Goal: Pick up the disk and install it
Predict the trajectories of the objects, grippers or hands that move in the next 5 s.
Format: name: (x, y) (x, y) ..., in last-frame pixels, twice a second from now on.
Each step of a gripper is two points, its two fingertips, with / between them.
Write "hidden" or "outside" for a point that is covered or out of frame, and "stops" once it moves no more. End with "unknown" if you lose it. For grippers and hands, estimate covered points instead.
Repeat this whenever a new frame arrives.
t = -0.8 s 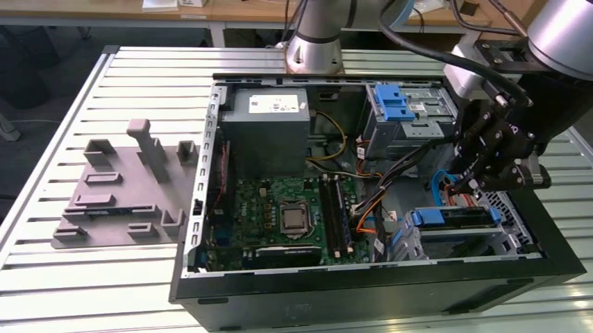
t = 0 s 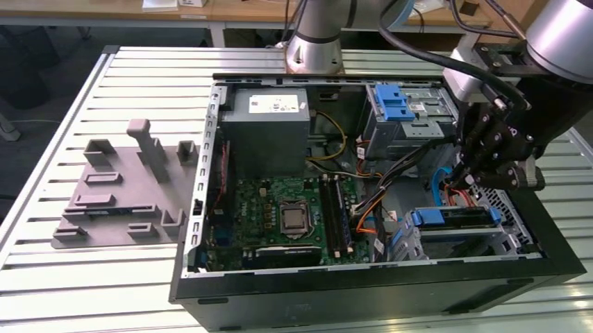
gripper: (457, 182)/(458, 186) (458, 186)/(460, 190) (457, 192)/(459, 196) (457, 198)/(459, 202) (457, 200)/(459, 204) (457, 203)/(459, 207) stops

